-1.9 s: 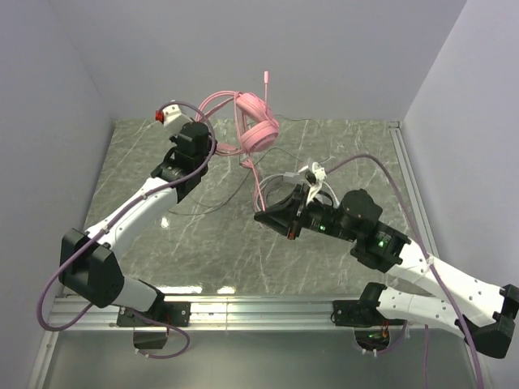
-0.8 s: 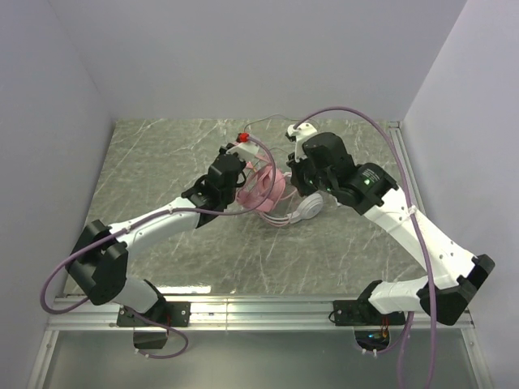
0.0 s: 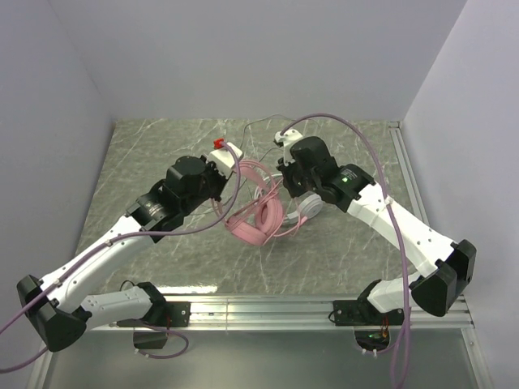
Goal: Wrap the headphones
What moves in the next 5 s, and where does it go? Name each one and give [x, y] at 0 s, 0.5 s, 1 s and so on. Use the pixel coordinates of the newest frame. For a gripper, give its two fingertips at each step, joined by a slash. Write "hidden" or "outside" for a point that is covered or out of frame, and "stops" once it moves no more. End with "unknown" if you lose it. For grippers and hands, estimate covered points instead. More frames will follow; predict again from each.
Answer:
pink headphones with cable: [253, 207] [249, 210] [243, 216] [241, 215] [250, 201] [250, 198] [261, 184] [271, 159] [267, 134] [253, 113] [246, 118]
left gripper: [222, 187]/[225, 192] [218, 189]/[220, 194] [211, 190]/[213, 195] [208, 184]/[210, 189] [219, 169]/[216, 175] [222, 165]/[219, 171] [231, 154]/[229, 161] [238, 141]/[236, 147] [228, 128]/[226, 134] [211, 120]/[210, 128] [208, 131]/[210, 138]
right gripper: [281, 177]/[284, 181] [279, 178]/[281, 182] [284, 176]/[286, 180] [287, 173]/[289, 178] [279, 173]/[281, 177] [279, 169]/[280, 173] [265, 174]/[267, 178] [253, 184]/[254, 188] [242, 201]/[244, 205] [240, 229]/[242, 232] [242, 242]/[244, 245]

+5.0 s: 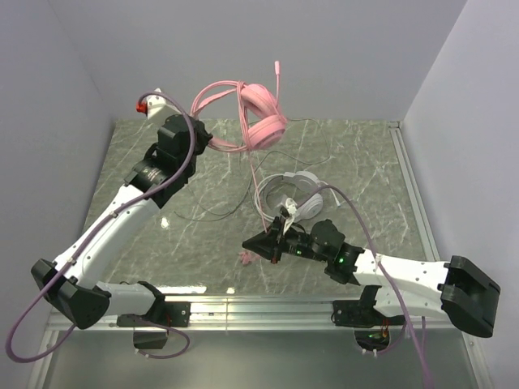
pink headphones with cable: [246, 118] [246, 131] [247, 150] [253, 178] [259, 200] [262, 206] [262, 209] [261, 208] [257, 216] [255, 217] [259, 225]
left gripper: [208, 132]/[210, 139] [210, 142]/[213, 149] [211, 158]/[215, 163] [221, 177]/[223, 183] [229, 193]/[231, 199] [231, 198]/[232, 203] [230, 199]/[231, 205] [225, 197]/[226, 203] [222, 201]/[222, 206] [221, 200]/[221, 206] [227, 198]/[225, 204]
right gripper: [242, 243]/[244, 246] [243, 240]/[245, 243] [263, 219]/[266, 223] [281, 212]/[283, 216] [281, 199]/[283, 203] [283, 193]/[286, 198] [286, 189]/[288, 193] [288, 185]/[290, 189] [287, 183]/[290, 187] [289, 185]/[292, 189] [291, 191]/[294, 197]

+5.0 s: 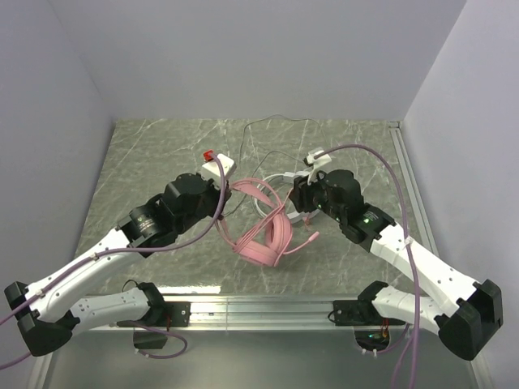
pink headphones with cable: [259, 225] [264, 237] [261, 228] [254, 218] [254, 210] [256, 204] [258, 199] [259, 196] [261, 194] [264, 189] [265, 188]
left gripper: [227, 198]/[225, 204] [236, 203]/[233, 209] [232, 195]/[229, 202] [224, 188]/[221, 194] [223, 180]/[220, 186] [225, 175]/[222, 181] [227, 169]/[223, 175] [228, 166]/[225, 172] [230, 166]/[227, 172] [232, 164]/[229, 170] [233, 163]/[230, 169]
right gripper: [291, 191]/[294, 197] [290, 192]/[298, 209] [291, 191]/[300, 208] [290, 190]/[301, 208] [289, 194]/[301, 213] [290, 194]/[300, 213] [290, 193]/[299, 214] [281, 196]/[295, 215] [275, 197]/[292, 217] [285, 205]/[295, 228] [284, 209]/[296, 232]

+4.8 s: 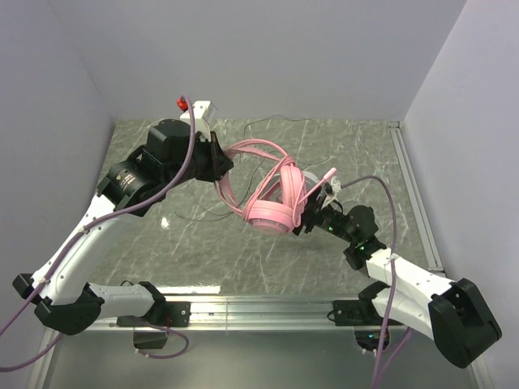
pink headphones with cable: [264, 189] [265, 188] [265, 187] [266, 186] [267, 178] [259, 175] [244, 178] [218, 181] [184, 185] [162, 189] [155, 192]
left gripper: [233, 164]/[230, 169] [233, 162]/[230, 168] [234, 161]/[231, 166] [234, 160]/[231, 165] [232, 162]/[229, 168] [222, 171]/[221, 178] [213, 185]/[215, 191] [193, 195]/[197, 200] [162, 203]/[166, 207] [140, 205]/[144, 209] [129, 204]/[134, 208]
right gripper: [286, 212]/[296, 233] [282, 205]/[296, 230] [278, 197]/[294, 222] [274, 194]/[283, 209] [261, 206]/[265, 211] [251, 215]/[253, 218] [245, 215]/[247, 218] [227, 212]/[229, 216] [201, 210]/[203, 213] [182, 210]/[185, 213] [174, 213]/[177, 216]

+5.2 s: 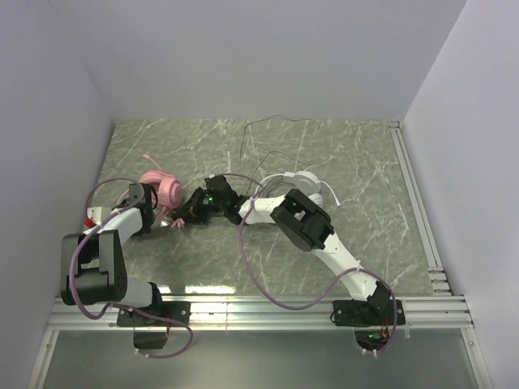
left gripper: [126, 203]/[131, 207] [120, 199]/[130, 210] [118, 193]/[136, 209] [139, 172]/[158, 182] [189, 154]/[212, 174] [243, 148]/[253, 178] [254, 148]/[262, 180] [255, 147]/[263, 179] [252, 152]/[258, 183] [248, 158]/[254, 188] [243, 164]/[249, 192]
right gripper: [171, 215]/[174, 218] [174, 221]/[180, 227] [179, 221]/[191, 229] [213, 210]/[227, 216] [273, 204]/[285, 216] [302, 204]/[308, 218] [314, 205]/[317, 222] [319, 207]/[322, 227] [310, 206]/[317, 221] [301, 205]/[311, 215] [294, 203]/[307, 209]

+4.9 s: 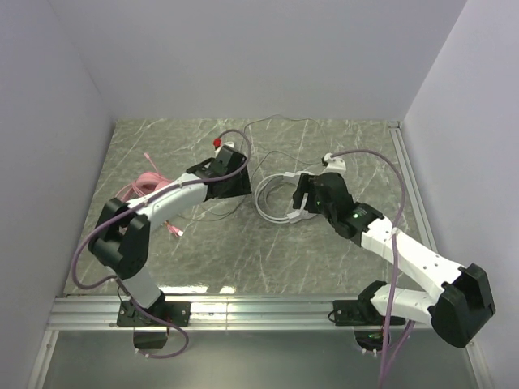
white headphones with cable: [290, 196] [290, 196] [290, 196] [285, 195] [283, 196] [283, 196] [283, 195] [282, 193] [280, 195] [274, 179] [267, 165]
left gripper: [244, 164]/[250, 192] [238, 164]/[244, 193] [233, 165]/[239, 193] [236, 165]/[242, 194] [250, 169]/[255, 191] [247, 182]/[255, 195] [245, 191]/[254, 198] [245, 198]/[252, 200] [240, 201]/[246, 202] [235, 187]/[241, 188] [221, 174]/[228, 175]
right gripper: [294, 204]/[307, 209] [294, 198]/[309, 209] [294, 193]/[311, 208] [296, 197]/[307, 207] [296, 199]/[306, 209] [296, 199]/[306, 209] [295, 199]/[305, 209] [295, 199]/[305, 208] [295, 187]/[311, 200] [323, 173]/[327, 190] [329, 184]/[333, 206]

